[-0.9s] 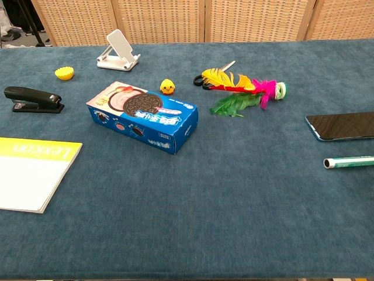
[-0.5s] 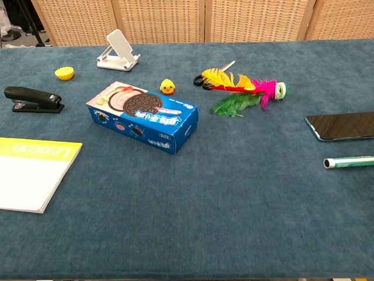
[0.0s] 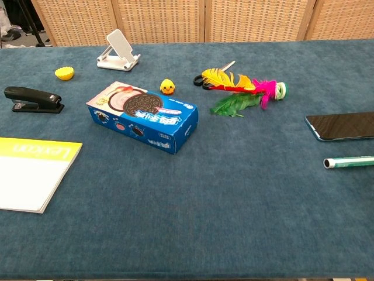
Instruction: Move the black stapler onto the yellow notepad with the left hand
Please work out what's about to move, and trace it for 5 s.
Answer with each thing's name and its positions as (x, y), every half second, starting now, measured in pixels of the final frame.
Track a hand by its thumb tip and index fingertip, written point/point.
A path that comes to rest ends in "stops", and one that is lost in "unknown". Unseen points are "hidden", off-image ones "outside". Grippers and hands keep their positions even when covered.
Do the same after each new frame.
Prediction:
black stapler: (34, 100) (34, 100) (34, 100) (34, 100) (34, 100) (34, 100) (34, 100) (34, 100) (33, 101) (23, 103) (28, 85)
left hand: outside outside (0, 100)/(2, 63) (0, 97)/(15, 57) (0, 105)/(30, 71) (7, 111)/(38, 82) (14, 112)/(44, 90) (22, 106)/(47, 92) (26, 105)/(44, 95) (19, 98)/(35, 100) (22, 77)/(39, 77)

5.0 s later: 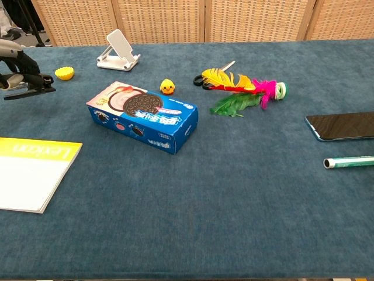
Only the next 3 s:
black stapler: (28, 85) (34, 81) (10, 100) (0, 138) (0, 154) (0, 161) (0, 162)
left hand: (22, 77)/(39, 77) (26, 71)/(47, 70) (0, 91)/(22, 89) (0, 127)/(3, 122) (0, 143)/(1, 137) (0, 150)/(0, 143) (0, 159)/(8, 133)

